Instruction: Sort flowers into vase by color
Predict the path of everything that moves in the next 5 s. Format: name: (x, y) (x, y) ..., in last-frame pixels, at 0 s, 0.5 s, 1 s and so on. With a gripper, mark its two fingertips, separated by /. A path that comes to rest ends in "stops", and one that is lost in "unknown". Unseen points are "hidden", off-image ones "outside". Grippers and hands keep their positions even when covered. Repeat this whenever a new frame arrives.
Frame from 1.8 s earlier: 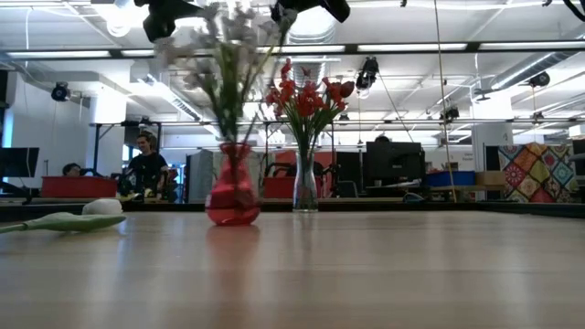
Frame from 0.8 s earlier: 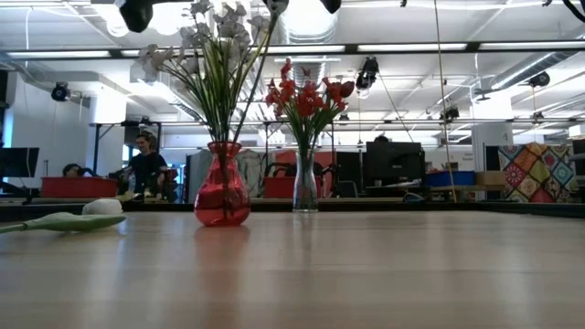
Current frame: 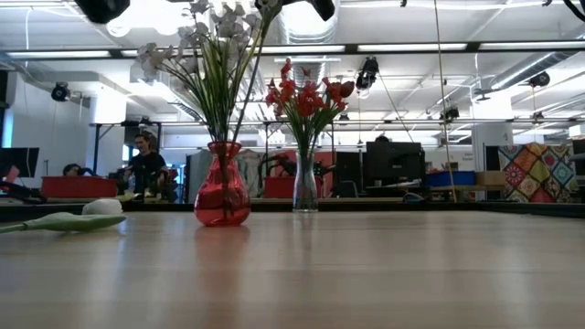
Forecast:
white tulip with green leaves: (257, 58) (256, 62) (254, 65) (253, 68) (287, 88) (288, 86) (290, 87) (289, 88) (284, 95) stops
robot's left gripper: outside (158, 77)/(158, 77) (166, 117)/(166, 117) (169, 117)/(169, 117) (169, 114)/(169, 114) (170, 105)/(170, 105) (165, 97)/(165, 97) (163, 97)/(163, 97) (163, 97)/(163, 97) (139, 107)/(139, 107) (35, 172)/(36, 172)
robot's right gripper: (260, 9)/(260, 9) (257, 10)/(257, 10) (248, 26)/(250, 28) (244, 8)/(257, 25) outside/(263, 4) outside outside outside/(359, 0) (330, 10)/(330, 10) outside outside

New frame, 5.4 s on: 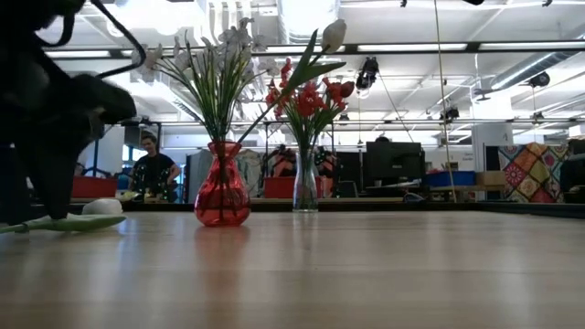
white tulip with green leaves: (64, 221) (87, 214) (180, 54) (231, 18) (225, 23) (226, 15) (247, 14) (257, 15) (252, 20) (248, 32) (245, 59)
robot's left gripper: (27, 226)/(56, 217) (62, 230)/(65, 229) (223, 47)/(223, 46) outside (233, 11)/(233, 11) outside outside (262, 5)/(262, 5) outside (257, 15)/(257, 15) (249, 38)/(249, 37)

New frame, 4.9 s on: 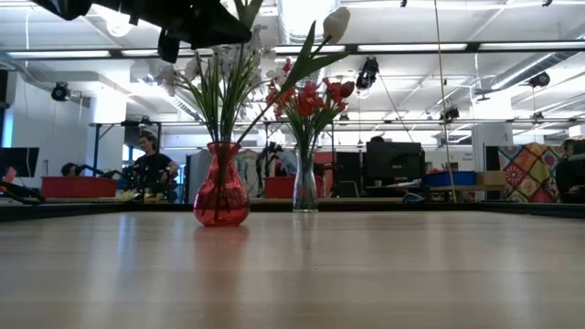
white tulip with green leaves: (241, 55) (258, 77) (265, 85) stops
robot's left gripper: (249, 35)/(249, 35) (252, 38)/(256, 32) (255, 33)/(262, 22) (245, 20)/(250, 5) (199, 6)/(198, 0) (166, 17)/(166, 17) (161, 52)/(161, 52) (168, 83)/(168, 83) (163, 102)/(163, 102) (160, 108)/(160, 108) (162, 120)/(162, 120)
robot's right gripper: outside outside outside outside outside outside (390, 32)/(390, 32) (407, 71)/(406, 71) (440, 74)/(440, 74) (448, 91)/(448, 91) (446, 109)/(446, 110)

